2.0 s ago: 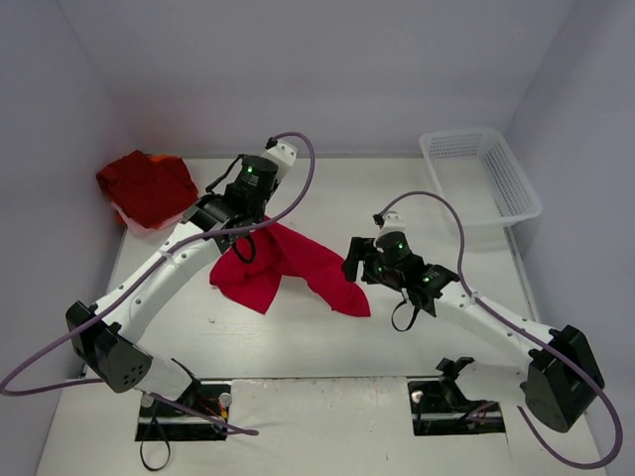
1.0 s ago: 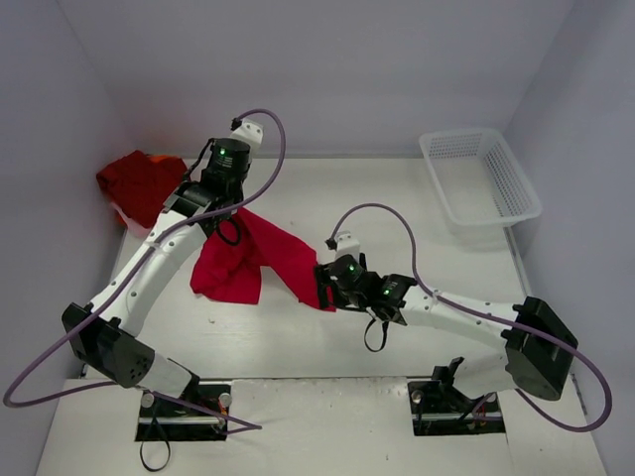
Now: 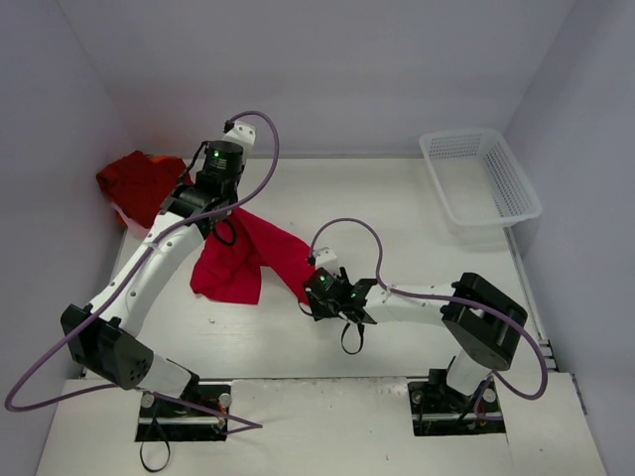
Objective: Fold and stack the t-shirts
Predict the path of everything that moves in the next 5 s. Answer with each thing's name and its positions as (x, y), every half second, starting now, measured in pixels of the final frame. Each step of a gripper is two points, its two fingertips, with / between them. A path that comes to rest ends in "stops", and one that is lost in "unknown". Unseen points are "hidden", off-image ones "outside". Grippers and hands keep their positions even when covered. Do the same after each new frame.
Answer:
crimson t-shirt: (255, 257) (253, 256) (254, 253) (252, 242) (243, 223) (247, 231) (254, 248) (245, 251) (244, 259) (269, 269) (289, 271)
left gripper: (223, 202)/(227, 202) (220, 201)/(224, 201) (210, 200)/(214, 200) (181, 194)/(185, 194) (137, 180)/(140, 182) (110, 192)/(113, 195) (92, 199)/(94, 203) (72, 199)/(74, 203) (87, 199)/(89, 203) (142, 197)/(145, 200) (185, 199)/(189, 201)
right gripper: (316, 317)/(341, 298) (319, 310)/(330, 303) (332, 272)/(336, 270) (355, 212)/(359, 210) (375, 178)/(378, 175) (400, 166)/(403, 163) (416, 173)/(419, 170) (422, 179)/(425, 176) (421, 184)/(424, 181) (408, 195)/(411, 192) (400, 199)/(403, 196)

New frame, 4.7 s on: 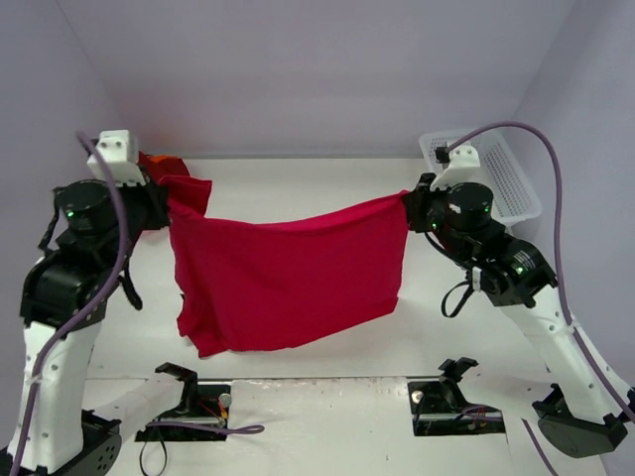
crimson t-shirt: (281, 272) (290, 270) (294, 269) (297, 267) (299, 264) (299, 260) (299, 256) stops
left gripper: (164, 195)/(167, 198) (189, 200)/(193, 201) (203, 200)/(207, 200) (218, 196)/(222, 196) (223, 192)/(227, 192) (226, 189)/(230, 189) (228, 181)/(232, 181) (225, 172)/(229, 172) (228, 178)/(232, 178) (215, 179)/(237, 178) (196, 190)/(240, 188)
right gripper: (403, 199)/(406, 196) (399, 199)/(402, 196) (394, 198)/(398, 196) (390, 197)/(394, 195) (394, 192)/(398, 190) (390, 190)/(394, 189) (389, 185)/(393, 183) (385, 182)/(389, 180) (383, 186)/(387, 185) (377, 185)/(406, 185) (363, 200)/(409, 200)

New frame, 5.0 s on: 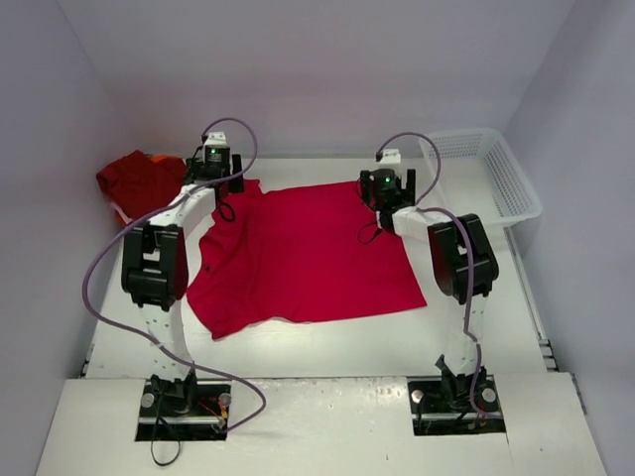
left gripper: (198, 191)/(241, 189) (165, 175)/(224, 163) (188, 184)/(237, 176) (194, 190)/(236, 178) (201, 193)/(234, 179) (207, 193)/(231, 181) (210, 193)/(229, 183) (219, 193)/(231, 186) (224, 192)/(231, 188) stops
right gripper: (364, 200)/(410, 200) (346, 190)/(399, 191) (355, 195)/(408, 196) (360, 199)/(410, 198) (363, 203)/(411, 199) (364, 203)/(411, 200) (367, 199)/(413, 196) (371, 199)/(416, 196) (374, 194)/(417, 194) (378, 187)/(419, 191) (373, 184)/(410, 190)

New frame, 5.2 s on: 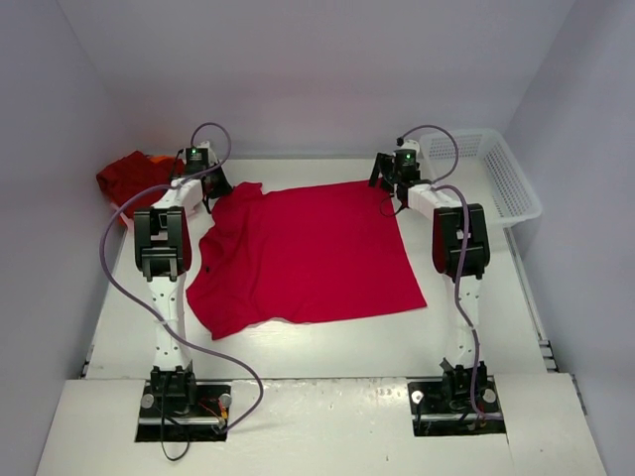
left gripper: (227, 191)/(231, 188) (227, 191)/(231, 188) (227, 191)/(231, 188) (227, 191)/(231, 188) (224, 181)/(228, 178) (219, 171)/(223, 168) (214, 194)/(234, 184) (207, 186)/(234, 175) stops
right gripper: (371, 185)/(406, 192) (375, 183)/(400, 192) (379, 183)/(393, 190) (384, 184)/(388, 187) (386, 184)/(389, 187) (391, 178)/(394, 181) (391, 177)/(394, 180) (390, 185)/(393, 188) stops

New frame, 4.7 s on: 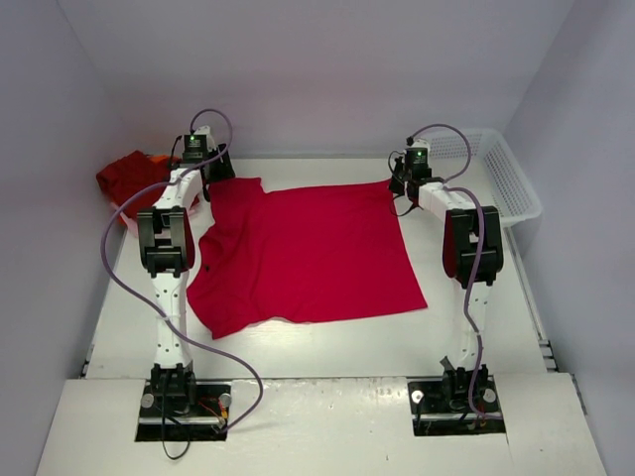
left gripper: (207, 186)/(234, 177) (210, 190)/(234, 181) (223, 190)/(238, 185) (233, 189)/(239, 187) (232, 181)/(236, 179) (231, 175)/(235, 172) (232, 181)/(236, 178) (228, 186)/(232, 183) (227, 199)/(231, 197) (230, 206)/(234, 203) (231, 217)/(235, 214)
right gripper: (389, 187)/(392, 190) (389, 187)/(392, 190) (388, 191)/(391, 194) (388, 191)/(391, 194) (389, 183)/(392, 186) (393, 176)/(396, 179) (398, 182)/(400, 185) (402, 185)/(405, 188) (404, 198)/(407, 201) (402, 209)/(405, 212) (402, 220)/(405, 223)

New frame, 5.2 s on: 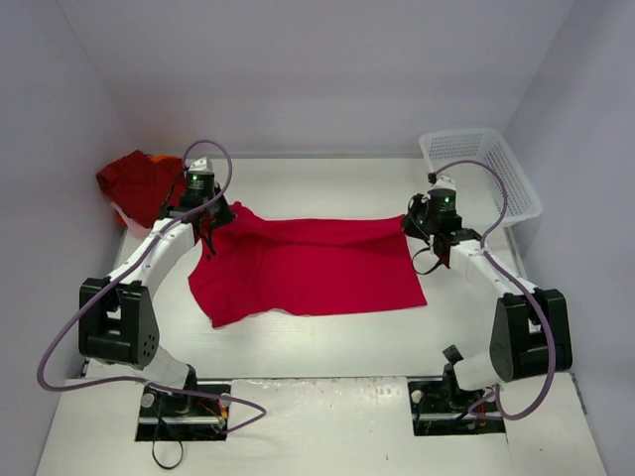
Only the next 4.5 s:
left gripper: (230, 220)/(234, 217) (229, 230)/(233, 227) (226, 236)/(231, 233) (209, 250)/(231, 237) (204, 255)/(239, 234) (215, 249)/(249, 229) (224, 245)/(258, 225) (233, 240)/(266, 221) stops
right gripper: (402, 223)/(405, 226) (401, 229)/(404, 232) (400, 236)/(403, 240) (395, 243)/(417, 251) (382, 243)/(420, 254) (376, 239)/(413, 250) (379, 234)/(413, 246) (381, 230)/(413, 243) (382, 231)/(410, 243) (387, 235)/(401, 243)

